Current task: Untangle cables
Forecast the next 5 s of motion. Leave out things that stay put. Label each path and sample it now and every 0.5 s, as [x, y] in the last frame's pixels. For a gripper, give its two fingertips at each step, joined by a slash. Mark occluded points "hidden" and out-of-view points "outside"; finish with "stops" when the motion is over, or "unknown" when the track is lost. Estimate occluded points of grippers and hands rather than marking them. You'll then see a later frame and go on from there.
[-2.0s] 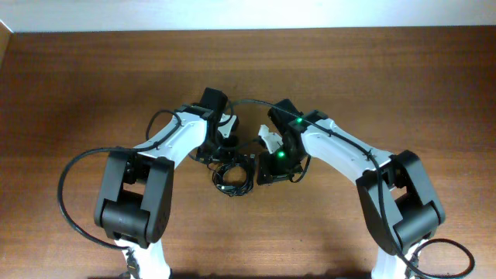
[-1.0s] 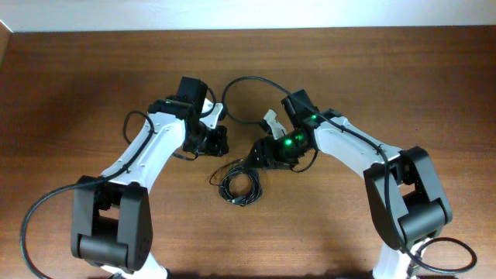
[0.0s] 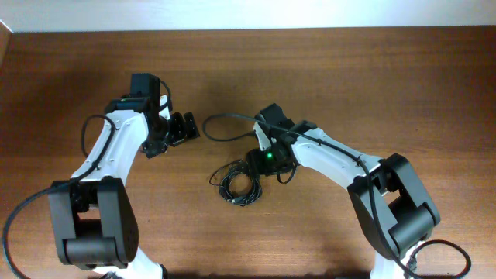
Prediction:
black cable bundle: [239, 184] [248, 179] [274, 170] [274, 170] [272, 172] [269, 180] [268, 182] [267, 184] stops
robot's right gripper: [247, 174]/[265, 171] [264, 158]/[279, 151] [273, 171]/[293, 162] [245, 185]/[259, 173] [251, 186]/[268, 174] [238, 163]/[240, 162] [255, 186]/[269, 179] [256, 197]/[257, 197] [244, 199]/[255, 191] [253, 194]/[257, 190] [246, 200]/[252, 192]

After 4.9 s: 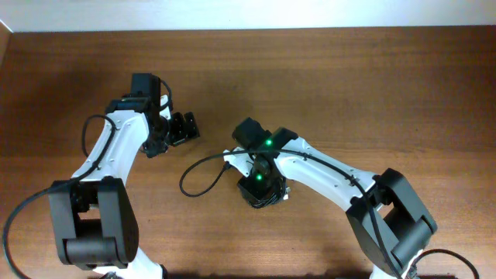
black cable bundle: [266, 186] [266, 186] [258, 185] [233, 176] [249, 164] [266, 152] [280, 142] [268, 142] [263, 144] [277, 152] [271, 152]
robot's left gripper: [166, 148]/[197, 134] [166, 148]/[197, 134] [166, 148]/[197, 134] [166, 148]/[197, 134] [166, 148]/[197, 134] [213, 134]/[235, 128] [257, 139]/[268, 140] [263, 132]/[263, 132] [248, 136]/[248, 136] [263, 154]/[263, 154] [261, 156]/[261, 156]
robot's right gripper: [245, 199]/[251, 192] [249, 201]/[253, 195] [247, 193]/[247, 193] [219, 166]/[219, 166] [240, 141]/[240, 141] [271, 125]/[271, 125] [274, 122]/[274, 123] [269, 123]/[269, 123] [273, 131]/[273, 131] [303, 123]/[303, 123] [296, 136]/[313, 143]

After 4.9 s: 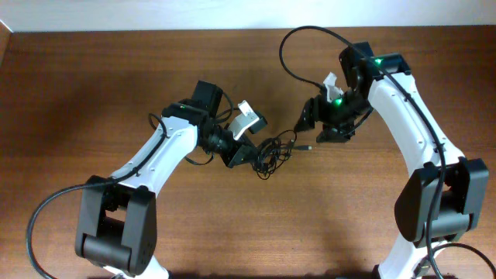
black cable bundle: [274, 154] [259, 143] [249, 154] [249, 151] [251, 147] [250, 148] [248, 150] [257, 146] [263, 146] stops
robot's left gripper: [261, 158]/[261, 158] [249, 143]/[249, 143] [239, 152]/[239, 152] [241, 146]/[241, 146] [243, 144]/[243, 144] [233, 150]/[233, 150] [228, 151]/[228, 151] [246, 142]/[246, 142] [256, 145]/[256, 145] stops
robot's right gripper: [296, 130]/[316, 139] [272, 145]/[279, 147] [258, 150]/[269, 152] [242, 147]/[250, 149] [239, 151]/[240, 151] [264, 133]/[264, 133] [291, 146]/[299, 150] [285, 130]/[296, 133] [261, 142]/[266, 144] [260, 146]/[264, 148] [264, 147]/[268, 149]

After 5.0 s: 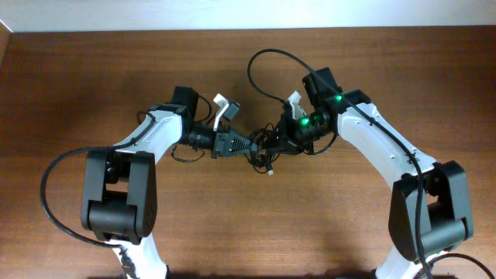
black cable bundle: [263, 149] [263, 149] [266, 147] [271, 144] [266, 148] [258, 155] [260, 154] [262, 152] stops
robot's left gripper: [255, 147]/[255, 147] [256, 146]/[256, 146] [256, 146]/[256, 146] [251, 156]/[251, 156] [222, 153]/[222, 153] [228, 147]/[235, 145] [224, 148]/[251, 144] [223, 148]/[251, 144] [223, 148]/[251, 144] [223, 148]/[251, 144] [229, 126]/[252, 121]
robot's right gripper: [264, 147]/[268, 149] [260, 141]/[263, 144] [261, 142]/[261, 143] [294, 130]/[294, 130] [311, 147]/[311, 147] [329, 152]/[335, 155] [317, 148]/[350, 159] [317, 148]/[350, 159] [317, 148]/[350, 159] [315, 139]/[347, 149] [321, 143]/[355, 152]

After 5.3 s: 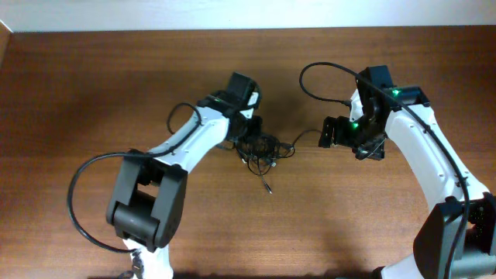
black cable bundle: [263, 151] [261, 147] [265, 150] [275, 150] [274, 145] [277, 144] [274, 144] [266, 149] [272, 154] [268, 147] [262, 142]
robot's left gripper: [246, 134]/[254, 134] [249, 126]/[249, 126] [261, 133]/[261, 133] [272, 137]/[272, 137] [271, 125]/[271, 125] [275, 123]/[275, 123] [267, 123]/[267, 123] [268, 130]/[268, 130] [276, 132]/[276, 132] [238, 130]/[238, 130] [232, 131]/[232, 131]
robot's right gripper: [321, 144]/[356, 153] [321, 147]/[356, 156] [310, 119]/[320, 133] [299, 147]/[306, 149] [301, 153]/[315, 160] [302, 146]/[304, 148] [313, 159]/[317, 163] [292, 152]/[303, 160] [287, 152]/[287, 152] [288, 142]/[288, 142] [319, 132]/[319, 132]

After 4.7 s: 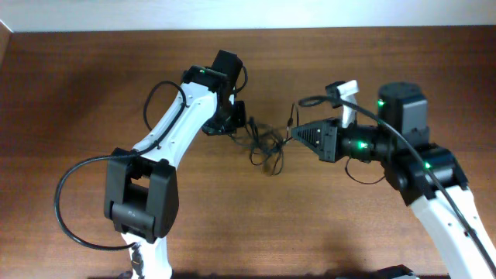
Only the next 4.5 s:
black cable bundle: [267, 144] [259, 140] [253, 139] [248, 146] [239, 152] [239, 152] [242, 153] [245, 149] [247, 146] [251, 148]
robot's left gripper: [233, 131]/[233, 131] [228, 129]/[228, 129] [221, 102]/[221, 102] [195, 126]/[214, 122] [220, 124]/[232, 126] [237, 143]/[242, 144] [243, 147]/[243, 147] [252, 124]/[252, 124] [234, 125]/[234, 125] [243, 123]/[243, 123]
robot's right gripper: [293, 132]/[293, 132] [356, 149]/[356, 149] [368, 171]/[368, 171] [361, 182]/[361, 183] [361, 181]/[361, 181] [360, 180]/[361, 181] [354, 169]/[369, 178] [327, 159]/[342, 173] [279, 157]/[295, 163] [261, 165]/[281, 159]

